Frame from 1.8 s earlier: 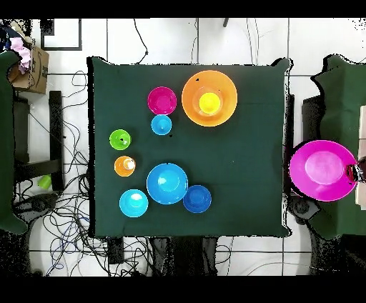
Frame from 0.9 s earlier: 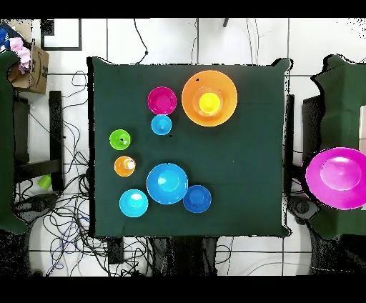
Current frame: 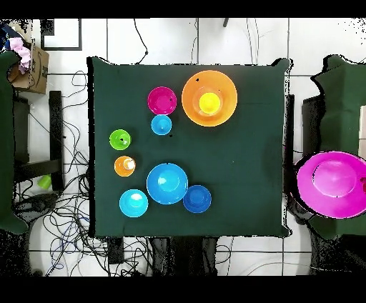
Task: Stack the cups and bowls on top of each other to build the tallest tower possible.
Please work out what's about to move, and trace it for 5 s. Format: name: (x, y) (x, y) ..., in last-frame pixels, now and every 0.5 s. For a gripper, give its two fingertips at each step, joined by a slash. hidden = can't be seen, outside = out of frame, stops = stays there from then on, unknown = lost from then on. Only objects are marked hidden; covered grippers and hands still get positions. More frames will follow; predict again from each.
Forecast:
large magenta bowl: (334, 185) (306, 192) (280, 189) (259, 183) (238, 176) (230, 177) (226, 175) (226, 155) (221, 138) (219, 128) (220, 130)
large orange bowl: (209, 98) (209, 98) (209, 98) (209, 98) (209, 98) (209, 98) (209, 98) (209, 98) (210, 96) (211, 87) (211, 87)
yellow cup: (209, 103) (209, 103) (209, 103) (209, 103) (209, 103) (209, 103) (209, 103) (209, 103) (210, 100) (211, 92) (211, 92)
gripper: (362, 178)/(362, 178) (334, 184)/(334, 184) (309, 182)/(309, 182) (283, 172)/(283, 172) (263, 170)/(263, 170) (250, 175)/(250, 175) (252, 171)/(252, 171) (250, 147)/(250, 147) (242, 121)/(242, 121) (243, 117)/(243, 117) (247, 136)/(247, 136)

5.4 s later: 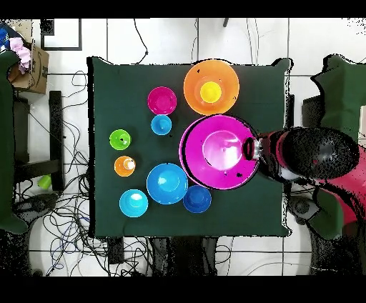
large magenta bowl: (218, 152) (216, 126) (210, 122) (208, 115) (217, 107) (227, 94) (223, 87) (212, 86) stops
gripper: (250, 148)/(250, 148) (245, 127)/(245, 127) (236, 118)/(236, 118) (232, 118)/(232, 118) (244, 104)/(244, 104) (256, 91)/(256, 91) (253, 86)/(253, 86) (237, 82)/(237, 82) stops

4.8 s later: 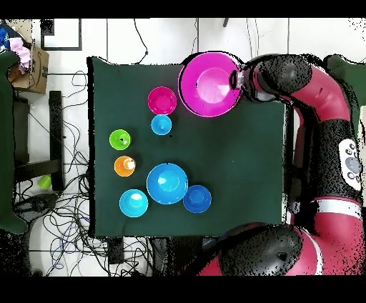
large magenta bowl: (210, 84) (209, 86) (208, 84) (210, 75) (212, 76) (212, 87) (213, 96) (213, 96) (211, 95) (206, 94) (198, 90)
gripper: (236, 81)/(236, 81) (233, 84)/(233, 84) (233, 83)/(233, 83) (231, 81)/(231, 81) (233, 83)/(233, 83) (234, 96)/(234, 96) (236, 104)/(236, 104) (235, 102)/(235, 102) (234, 101)/(234, 101) (229, 98)/(229, 98) (221, 95)/(221, 95)

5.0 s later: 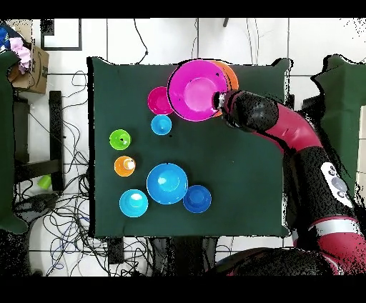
large magenta bowl: (198, 90) (202, 90) (207, 95) (208, 96) stops
gripper: (221, 95)/(221, 95) (224, 97)/(224, 97) (230, 103)/(230, 103) (230, 103)/(230, 103) (230, 104)/(230, 104) (230, 104)/(230, 104) (230, 104)/(230, 104) (229, 104)/(230, 104) (225, 105)/(236, 106) (226, 105)/(237, 106) (228, 112)/(240, 112)

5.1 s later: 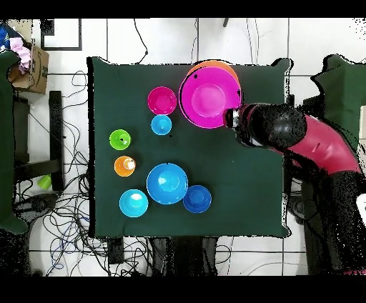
gripper: (229, 115)/(241, 114) (221, 115)/(236, 115) (183, 121)/(198, 121) (173, 126)/(187, 128) (187, 123)/(200, 125) (183, 130)/(196, 131) (162, 135)/(175, 138) (167, 138)/(178, 141) (170, 137)/(181, 140) (161, 127)/(172, 130) (168, 120)/(179, 124)

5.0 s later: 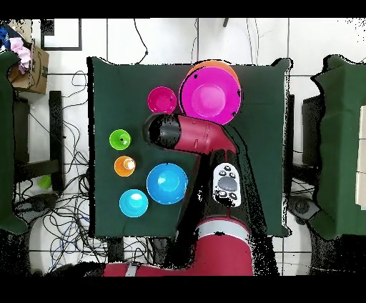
small dark pink bowl: (162, 101) (162, 101) (162, 101) (162, 101) (162, 101) (162, 101) (162, 101) (162, 101) (162, 101) (162, 99) (164, 90)
small blue cup: hidden hidden hidden hidden (161, 125) (161, 125) (161, 125) (161, 125) (161, 125) (160, 122) (158, 113)
gripper: (168, 120)/(179, 124) (173, 123)/(183, 127) (165, 122)/(175, 126) (158, 120)/(169, 124) (148, 130)/(159, 132) (144, 141)/(155, 143) (163, 143)/(173, 146) (173, 145)/(182, 147) (166, 137)/(176, 140) (164, 133)/(174, 136) (155, 123)/(166, 125)

